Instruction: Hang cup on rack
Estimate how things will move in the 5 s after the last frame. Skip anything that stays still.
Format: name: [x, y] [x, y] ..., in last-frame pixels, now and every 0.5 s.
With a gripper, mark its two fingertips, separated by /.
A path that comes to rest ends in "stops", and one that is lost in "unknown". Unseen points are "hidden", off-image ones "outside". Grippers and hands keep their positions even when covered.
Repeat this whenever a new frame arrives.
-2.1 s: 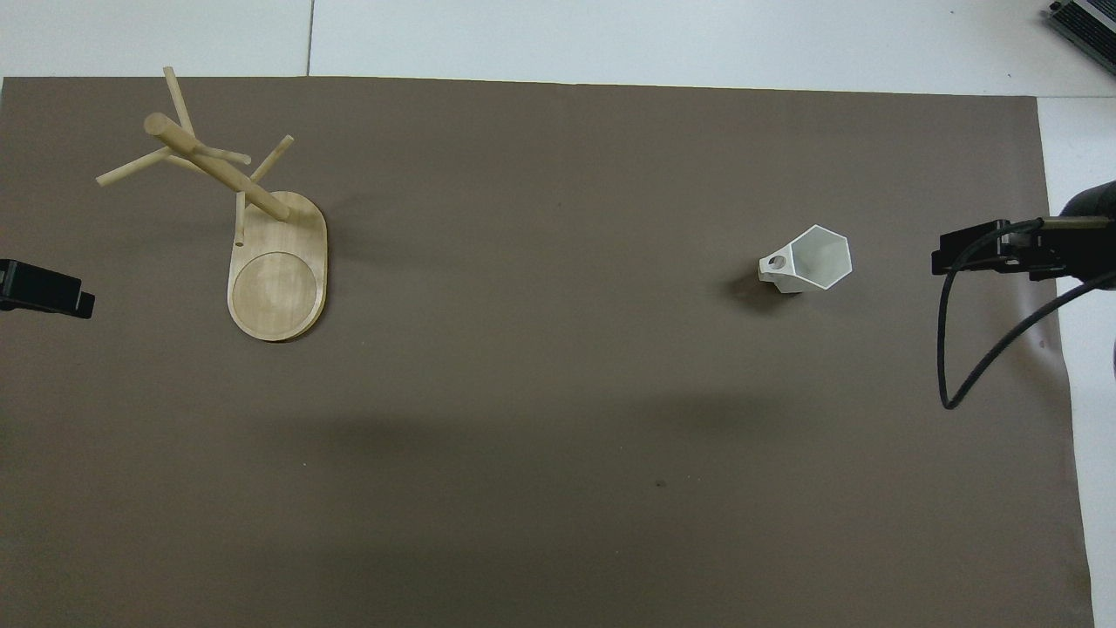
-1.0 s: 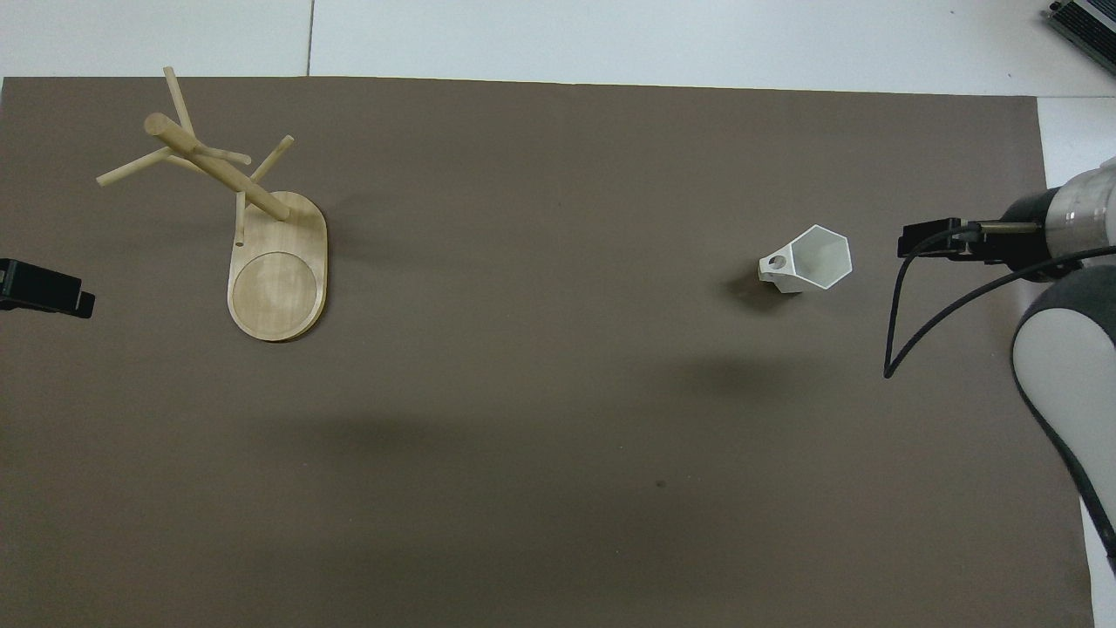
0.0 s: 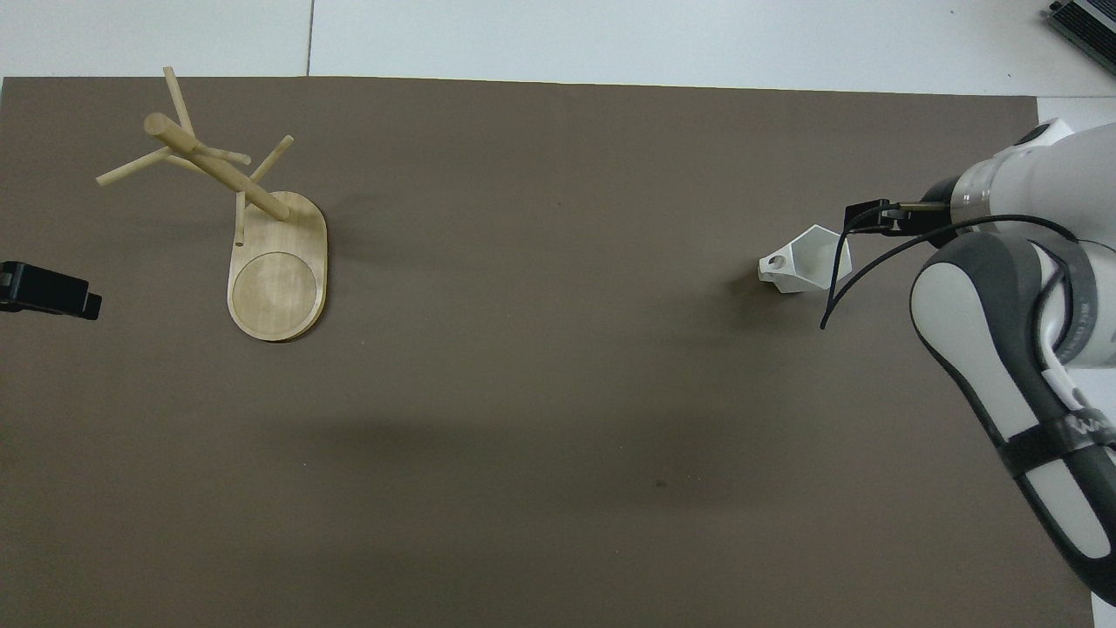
white hexagonal cup: [807, 260] [807, 260] [807, 260] [807, 260] [807, 254] [806, 245] [777, 222] [664, 213] [527, 237] [411, 255] [405, 258]
robot's left gripper: [76, 309]/outside [88, 305]/outside [83, 285]/outside [109, 284]/[8, 269] [124, 284]/[25, 268] [124, 273]/[23, 256] [127, 271]/[27, 261] [160, 259]/[65, 274] [256, 231]/[191, 301] [346, 210]/[323, 308] [340, 210]/[344, 305]
robot's right gripper: [916, 230]/[848, 225] [886, 248]/[822, 243] [890, 259]/[828, 250] [874, 263]/[821, 253] [845, 257]/[832, 254] [841, 248]/[838, 248] [822, 222]/[820, 222] [690, 214]/[687, 214] [578, 238]/[576, 237] [455, 263]/[453, 263] [457, 267]/[454, 266]

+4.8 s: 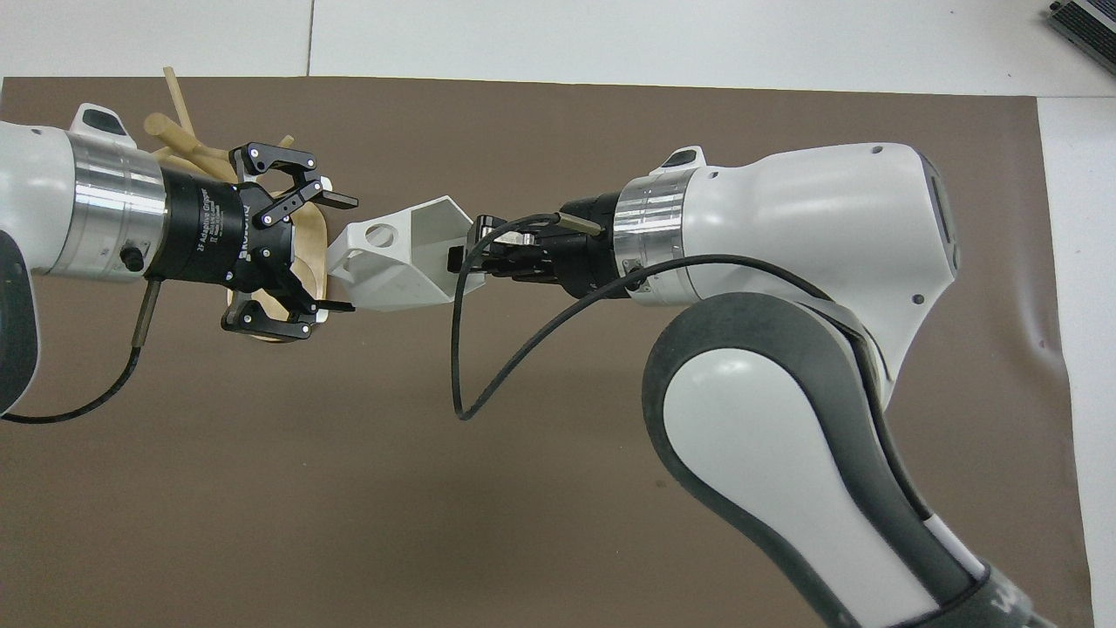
white hexagonal cup: [405, 256] [406, 262] [406, 261] [408, 257] [408, 255] [402, 244] [391, 227] [369, 208] [334, 188] [305, 173] [285, 165]
robot's left gripper: [343, 207]/[339, 305] [354, 231]/[364, 320] [369, 235]/[382, 324] [381, 252]/[390, 314] [379, 252]/[388, 314] [373, 239]/[385, 301] [368, 233]/[382, 293] [336, 227]/[361, 275] [310, 222]/[344, 251] [286, 213]/[323, 230] [272, 210]/[309, 222]
robot's right gripper: [456, 262]/[454, 261] [460, 267]/[457, 266] [459, 267]/[456, 266] [463, 261]/[460, 260] [462, 261]/[459, 260] [476, 265]/[445, 255] [506, 268]/[436, 244] [593, 235]/[516, 234] [780, 205]/[705, 198] [940, 184]/[859, 176] [974, 204]/[890, 203]

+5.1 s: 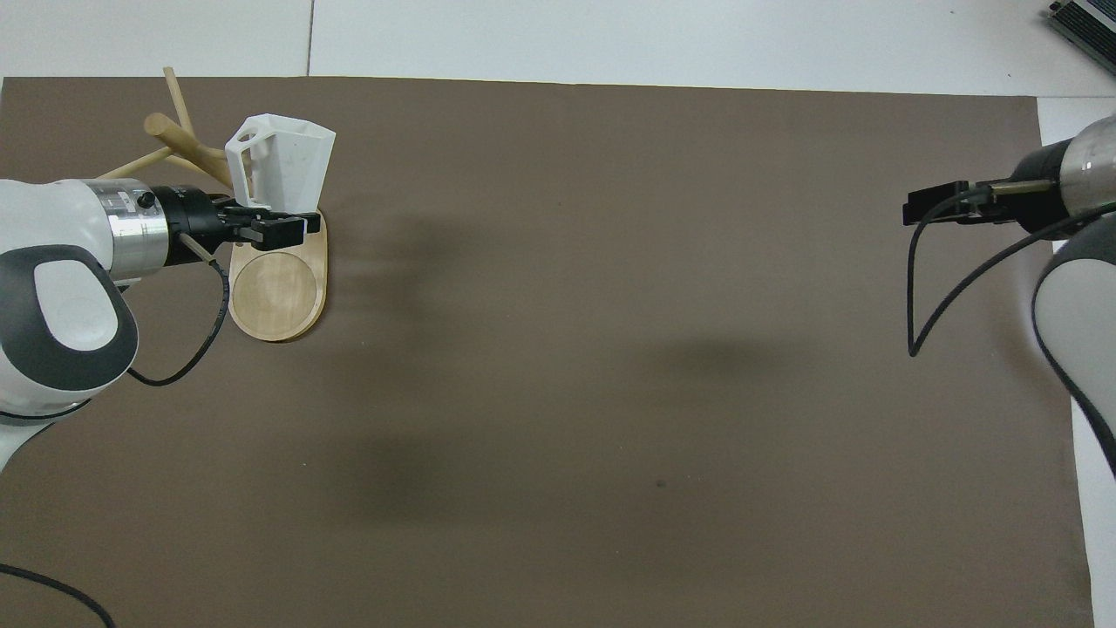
white hexagonal cup: [282, 164] [284, 167] [277, 167] [261, 167] [252, 169] stops
robot's left gripper: [270, 208]/[308, 220] [273, 211]/[310, 221] [270, 212]/[307, 219] [258, 215]/[294, 213] [245, 217]/[297, 215] [228, 226]/[285, 240] [185, 236]/[242, 275] [197, 249]/[222, 322] [205, 267]/[181, 347] [189, 279]/[127, 333] [167, 283]/[85, 303]
robot's right gripper: [994, 212]/[909, 213] [1073, 251]/[986, 250] [1073, 257]/[985, 253] [1061, 258]/[973, 253] [1072, 247]/[982, 242] stops

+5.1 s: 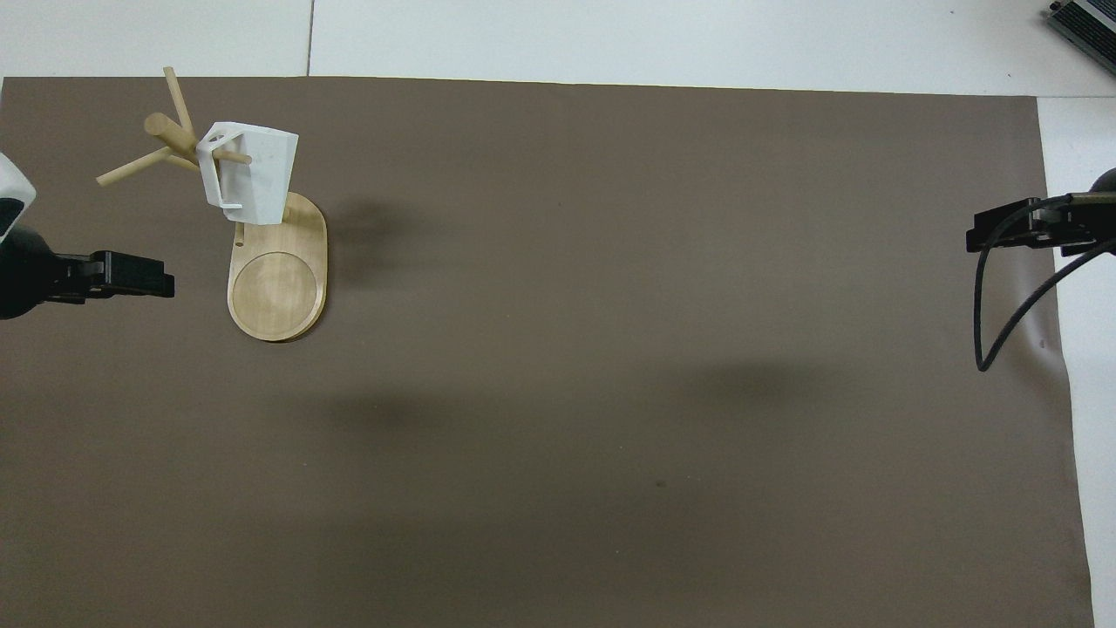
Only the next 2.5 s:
robot's left gripper: [158, 286]/[73, 296] [103, 292]/[7, 276] [106, 286]/[10, 269] [109, 285]/[13, 267] [121, 285]/[24, 263] [125, 292]/[27, 269]

